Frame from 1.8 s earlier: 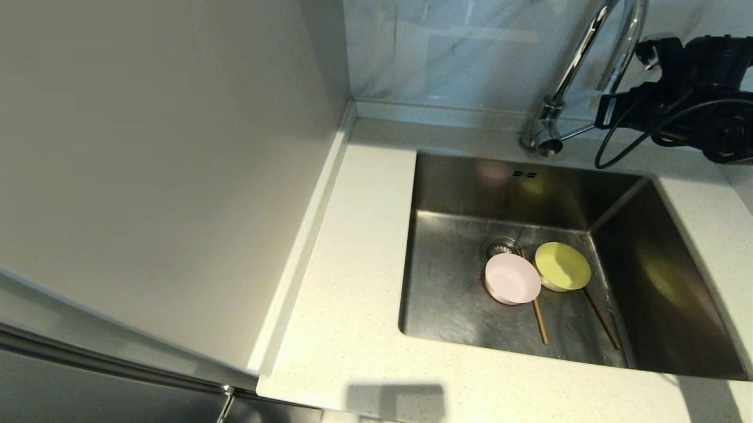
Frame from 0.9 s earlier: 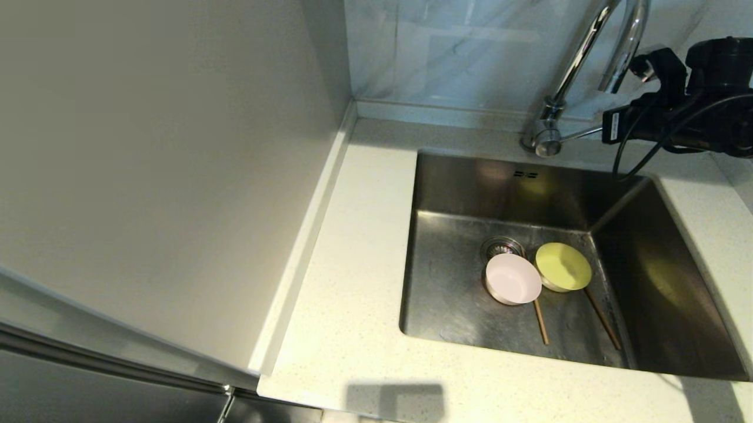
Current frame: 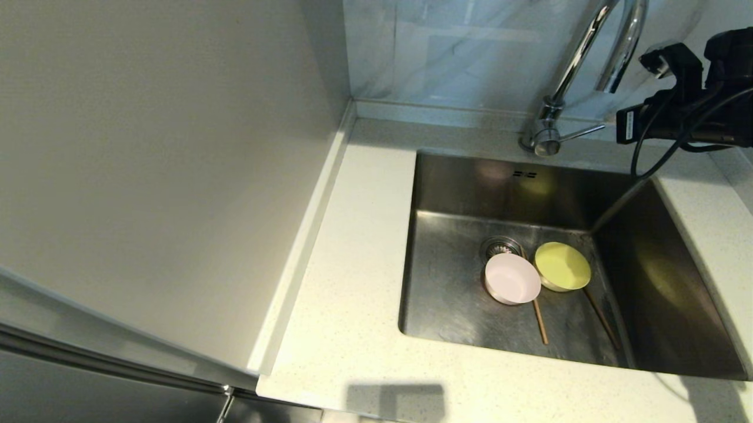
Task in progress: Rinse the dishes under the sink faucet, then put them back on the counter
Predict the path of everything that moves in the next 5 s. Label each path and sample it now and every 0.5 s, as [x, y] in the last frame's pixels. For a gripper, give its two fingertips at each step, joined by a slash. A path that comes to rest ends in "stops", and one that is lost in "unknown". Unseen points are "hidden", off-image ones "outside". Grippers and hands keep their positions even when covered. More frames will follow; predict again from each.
robot's right gripper: [606, 123]/[607, 123] [602, 111]/[603, 111] [593, 117]/[595, 116] [595, 128]/[596, 127] [608, 140]/[609, 140] [653, 105]/[654, 104] outside outside outside outside outside

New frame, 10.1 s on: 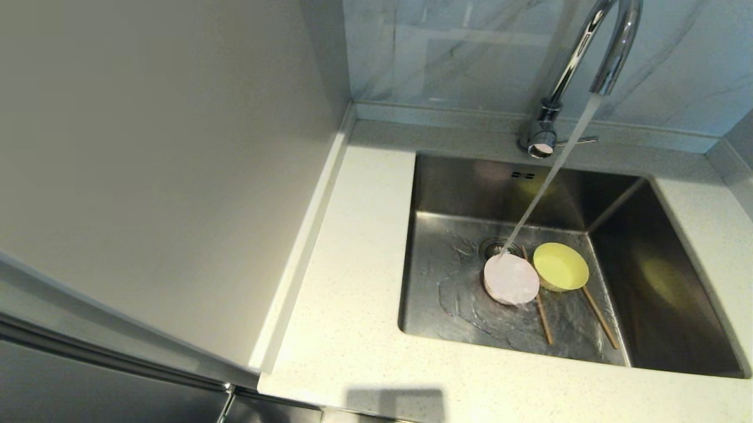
robot's right gripper: outside outside outside [722, 223]/[724, 223] [663, 182]/[664, 183] [611, 169]/[612, 169] [590, 159]/[591, 159] [584, 152]/[585, 153] [578, 147]/[579, 148] [578, 145]/[579, 146] [586, 139]/[587, 139]

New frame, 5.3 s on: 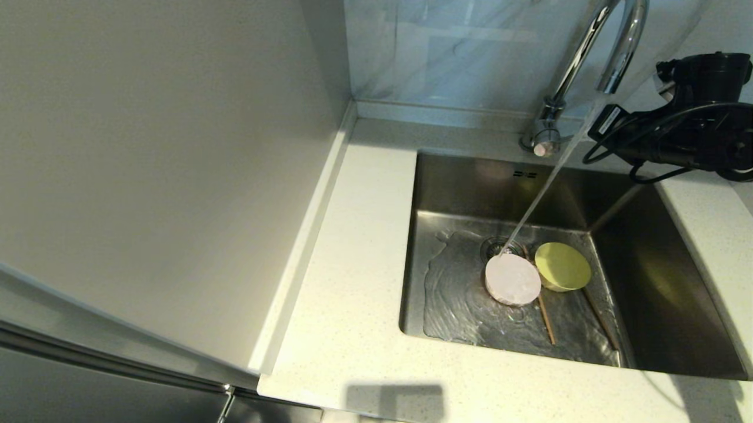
robot's right gripper: [586, 138]/[587, 139] [587, 134]/[587, 134] [582, 132]/[583, 132] [579, 126]/[580, 127] [599, 119]/[600, 120] [602, 129]/[603, 130] [596, 137]/[597, 138] [590, 136]/[591, 136] [588, 130]/[589, 130] [609, 167]/[610, 167] [709, 278]/[711, 279]

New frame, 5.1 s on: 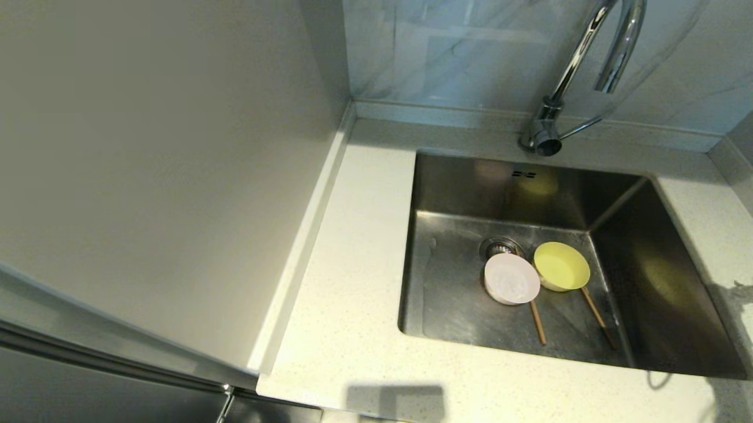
robot's right gripper: [737, 297]/[739, 297] outside [675, 217]/[677, 217] [604, 233]/[639, 228] [561, 251]/[611, 256] [520, 240]/[568, 251] [516, 239]/[559, 248] [522, 246]/[566, 253] [519, 249]/[562, 257] [529, 251]/[572, 259] [535, 258]/[565, 263]

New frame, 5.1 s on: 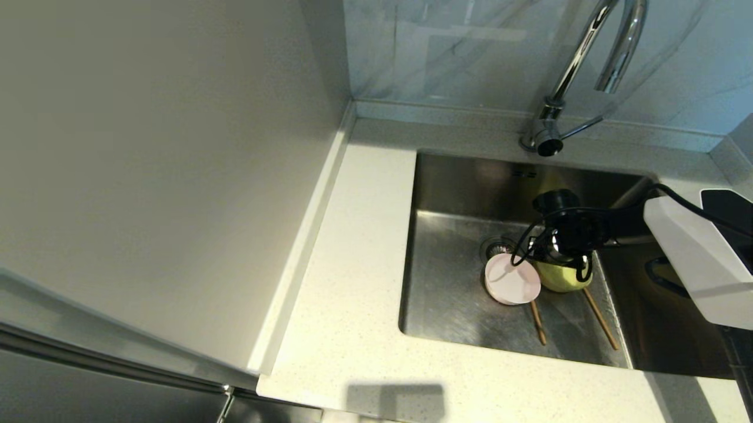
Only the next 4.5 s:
yellow bowl: [565, 268] [577, 271] [597, 262] [611, 252] [537, 238] [516, 166] [533, 129] [563, 107] [655, 88] [747, 69]
robot's right gripper: [536, 259]/[563, 263] [551, 266]/[552, 266] [569, 253]/[570, 253] [588, 243]/[589, 243] [529, 215]/[530, 216] [516, 124]/[516, 125] [521, 121]/[521, 123] [565, 64]/[564, 66] outside outside

